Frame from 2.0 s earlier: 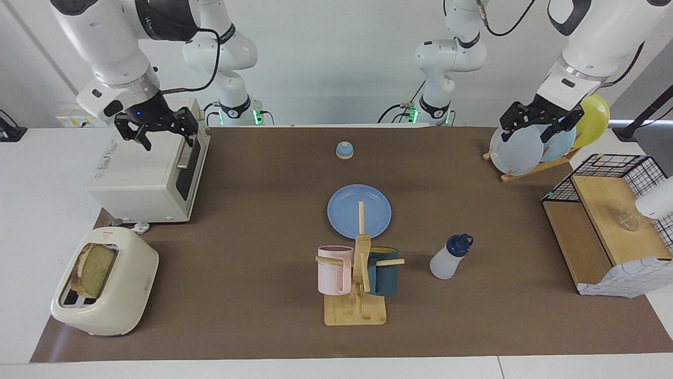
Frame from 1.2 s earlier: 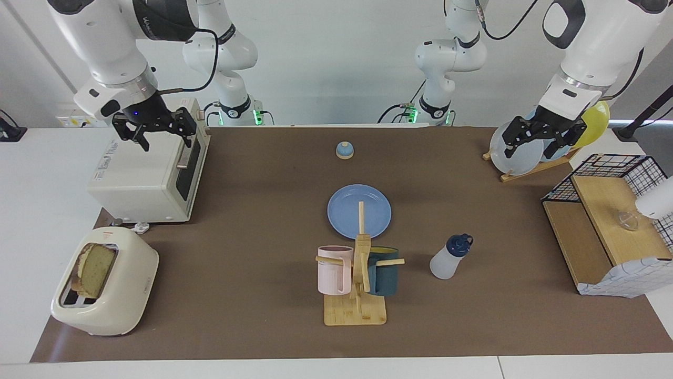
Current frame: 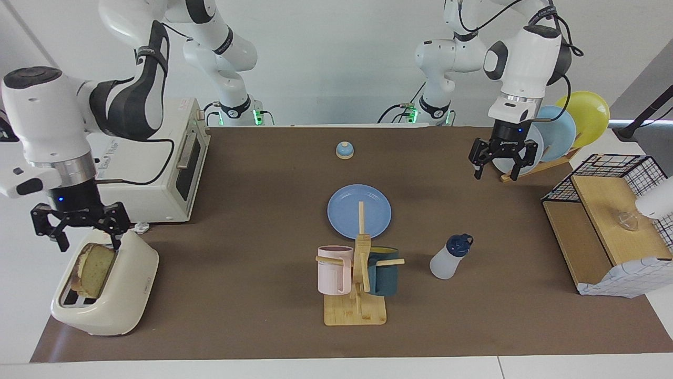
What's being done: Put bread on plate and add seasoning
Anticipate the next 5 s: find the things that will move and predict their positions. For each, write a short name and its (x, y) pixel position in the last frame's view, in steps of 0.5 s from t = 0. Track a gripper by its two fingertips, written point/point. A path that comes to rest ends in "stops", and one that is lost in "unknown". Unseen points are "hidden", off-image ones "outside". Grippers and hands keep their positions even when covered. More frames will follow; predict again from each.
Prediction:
slice of bread: (93, 273) (93, 273) (93, 273) (88, 270) (119, 240) (234, 187) (300, 178) (356, 186) (364, 200) (362, 203) (357, 205)
robot's left gripper: (481, 178)/(514, 178) (461, 184)/(493, 186) (448, 195)/(479, 198) (441, 210)/(471, 213) (439, 218)/(469, 220) (439, 227)/(468, 229) (435, 235)/(464, 237) (436, 240)/(466, 242) (433, 245)/(463, 247) (434, 253)/(464, 253) (440, 259)/(469, 258)
robot's right gripper: (68, 249)/(116, 248) (63, 260)/(111, 257) (77, 263)/(100, 260) (73, 261)/(79, 260) (94, 227)/(99, 226) (234, 163)/(237, 162) (293, 163)/(296, 162) (352, 172)/(354, 172) (358, 191)/(360, 191) (355, 193)/(358, 192) (344, 197)/(347, 196)

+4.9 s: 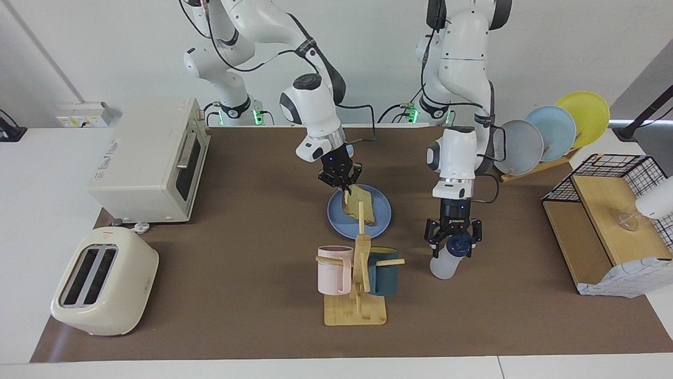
slice of bread: (359, 204) (350, 208) (346, 208) stops
seasoning bottle with blue cap: (450, 257) (450, 257) (451, 258) (451, 258) (453, 259) (456, 261) (459, 254) (465, 233) (472, 200) (455, 172) (434, 152)
robot's left gripper: (438, 258)/(468, 257) (441, 261)/(472, 260) (438, 264)/(469, 264) (438, 266)/(469, 265) (442, 268)/(466, 268) (450, 271)/(464, 271) (451, 266)/(466, 266) (452, 243)/(467, 245) (465, 207)/(481, 212) (447, 176)/(460, 184) (425, 155)/(435, 165)
robot's right gripper: (347, 195)/(350, 195) (337, 201)/(339, 201) (332, 201)/(334, 200) (324, 200)/(341, 198) (308, 187)/(338, 186) (231, 186)/(265, 182) (185, 151)/(221, 151) (164, 145)/(201, 146) (163, 143)/(201, 143) (186, 138)/(221, 134) (253, 116)/(286, 105)

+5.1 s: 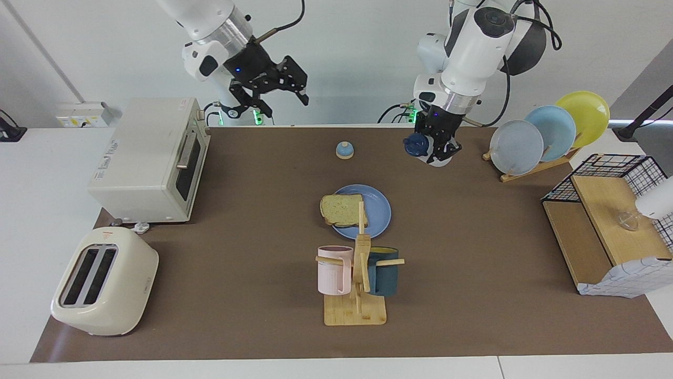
seasoning bottle with blue cap: (429, 148) (421, 142) (417, 139) (416, 136) stops
robot's left gripper: (422, 152)/(431, 162) (413, 142)/(420, 152) (413, 140)/(417, 151) (412, 137)/(416, 149) stops
robot's right gripper: (273, 115)/(306, 104) (320, 129)/(354, 117) (351, 124)/(383, 112) (370, 119)/(395, 110) (376, 124)/(396, 117) (378, 132)/(396, 126) (378, 128)/(395, 122) (381, 121)/(399, 115) (383, 120)/(397, 115) (386, 120)/(392, 118) (387, 120)/(389, 120)

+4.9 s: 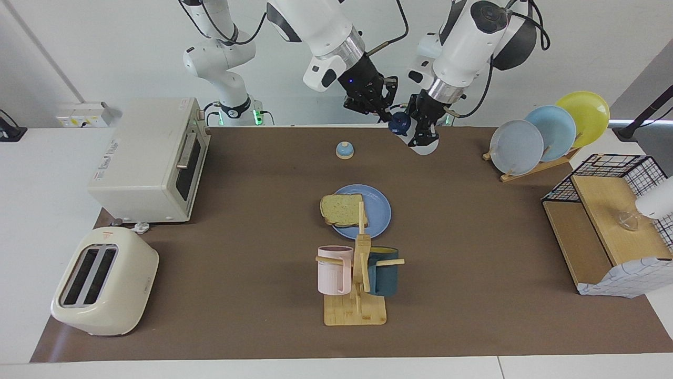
seasoning bottle with blue cap: (413, 134) (412, 132) (412, 132) (411, 132) (413, 135) (410, 142) (401, 155) (403, 166) (403, 176) (406, 183) (410, 188)
robot's left gripper: (408, 134)/(412, 146) (407, 133)/(411, 145) (406, 133)/(411, 144) (406, 133)/(410, 144) (409, 135)/(414, 146) (407, 143)/(412, 153) (401, 157)/(404, 167) (405, 168)/(407, 178) (409, 177)/(411, 187) (413, 184)/(414, 194) (420, 188)/(421, 198)
robot's right gripper: (387, 120)/(389, 119) (382, 123)/(383, 122) (375, 128)/(384, 126) (327, 142)/(362, 136) (210, 157)/(248, 157) (170, 143)/(208, 143) (155, 143)/(193, 141) (142, 142)/(180, 143) (135, 141)/(174, 141) stops

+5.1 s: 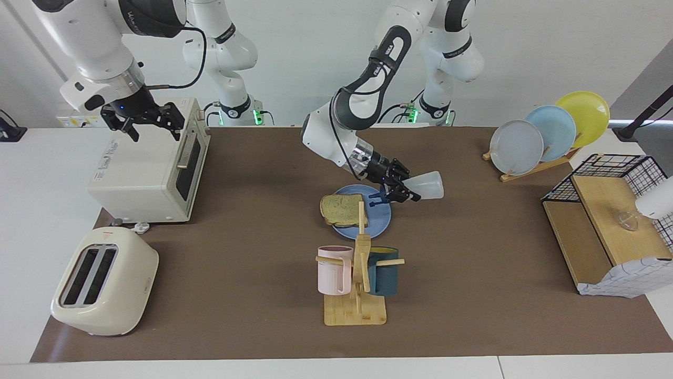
seasoning bottle with blue cap: (411, 188) (408, 194) (409, 194) (410, 192) (389, 176) (387, 171) (421, 192) (407, 189) (376, 169) (398, 182) (420, 193)
robot's left gripper: (419, 190)/(419, 200) (418, 194)/(416, 203) (418, 196)/(416, 206) (423, 196)/(421, 206) (398, 177)/(394, 186) (396, 172)/(392, 181) (431, 194)/(429, 204) (415, 189)/(411, 199) (385, 171)/(381, 180) (408, 183)/(406, 192) (431, 197)/(429, 207)

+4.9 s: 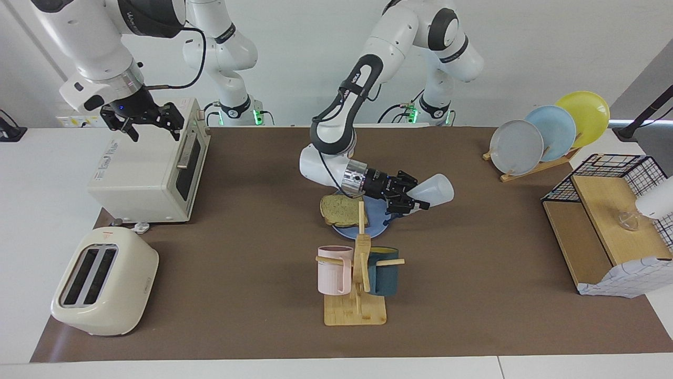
seasoning bottle with blue cap: (425, 196) (402, 184) (389, 169) (390, 155) (409, 144) (435, 135) (457, 143) (472, 169) (487, 186) (480, 197) (469, 214)
robot's left gripper: (432, 197)/(430, 207) (412, 189)/(409, 199) (393, 171)/(392, 178) (395, 160)/(397, 163) (418, 144)/(426, 146) (435, 141)/(447, 144) (452, 150)/(468, 153) (464, 178)/(482, 180) (478, 197)/(496, 197) (473, 205)/(489, 206) (460, 227)/(476, 228)

